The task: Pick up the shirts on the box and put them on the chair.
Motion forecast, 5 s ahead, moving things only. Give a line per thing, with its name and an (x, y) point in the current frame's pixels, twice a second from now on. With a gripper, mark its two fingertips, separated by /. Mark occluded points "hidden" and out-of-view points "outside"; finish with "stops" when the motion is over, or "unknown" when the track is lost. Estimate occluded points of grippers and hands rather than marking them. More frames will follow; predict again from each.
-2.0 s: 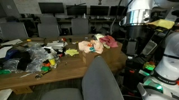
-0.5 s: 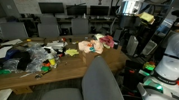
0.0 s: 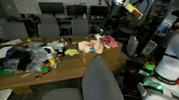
gripper: (109, 36)/(101, 36) (104, 27)/(94, 27) (100, 27)/(90, 27) (101, 33)/(92, 34) (102, 38)/(93, 38) (102, 42)/(93, 43) (102, 47)/(93, 48) (101, 47)/(92, 48) (100, 48)/(92, 48) (101, 50)/(95, 51) (100, 51)/(98, 52)

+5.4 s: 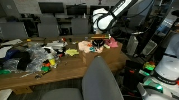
peach printed shirt: (91, 47) (92, 46) (99, 44) (100, 42) (101, 41) (96, 51) (90, 60) (92, 56) (102, 54) (110, 61) (112, 67)
gripper: (99, 50)/(98, 50) (101, 41)/(101, 41) (107, 31)/(107, 31) (107, 25)/(107, 25) (110, 23)/(110, 23) (107, 25)/(107, 26) (100, 30)/(100, 31) (102, 26)/(102, 27) (118, 24)/(118, 24) (127, 33)/(127, 33) (131, 42)/(131, 42)

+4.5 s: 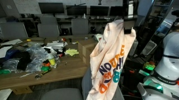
peach printed shirt: (110, 61) (112, 66) (114, 72) (116, 76) (115, 78) (113, 80) (109, 83) (105, 84) stops
gripper: (126, 32)/(126, 33) (131, 41)/(131, 42) (135, 49)/(135, 49) (137, 55)/(137, 55) (135, 58)/(135, 59) (132, 63)/(132, 64) (131, 63)/(127, 66) (130, 59)/(121, 64) (122, 45)/(112, 47) (114, 31)/(104, 29) (113, 25)/(103, 23)

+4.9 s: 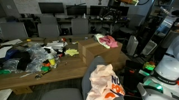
gripper: (112, 26)/(102, 24) (115, 23)/(104, 22) (113, 24)/(104, 24) (114, 28)/(105, 28) (113, 28)/(105, 28) (109, 27)/(101, 27) (107, 31)/(99, 31) (105, 37)/(98, 37) (106, 37)/(99, 38) (107, 38)/(100, 38) (105, 37)/(98, 37)

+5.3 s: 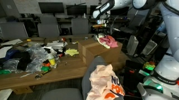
pink shirt: (109, 41) (109, 42) (109, 42) (110, 42) (111, 42) (111, 41) (112, 39) (111, 37) (109, 32) (108, 29) (105, 25)
pale green shirt: (101, 40) (102, 41) (102, 41) (102, 41) (102, 41) (103, 39) (103, 36) (105, 32) (107, 27) (108, 25) (107, 22)
gripper: (105, 38)/(99, 38) (107, 41)/(101, 42) (107, 42)/(101, 43) (106, 42)/(103, 43) (105, 42)/(105, 42) (106, 37)/(105, 37) (108, 29)/(107, 29) (111, 21)/(110, 21) (114, 13)/(113, 13) (116, 7)/(116, 7) (115, 1)/(114, 1)

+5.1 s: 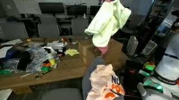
pink shirt: (104, 25) (96, 24) (89, 28) (86, 32) (91, 35) (97, 40) (98, 47) (98, 51) (98, 54) (98, 57) (97, 59)
pale green shirt: (107, 22) (98, 21) (91, 27) (90, 32) (96, 35) (103, 40) (106, 48) (108, 54) (109, 57) (109, 61) (109, 64)
gripper: (114, 0)/(113, 0) outside outside (91, 6)/(90, 6) (97, 8)/(97, 9) (107, 16)/(106, 16) (111, 28)/(110, 28) (113, 34)/(113, 35) (115, 39)/(114, 39) (116, 44)/(115, 45) (115, 50)/(114, 51)

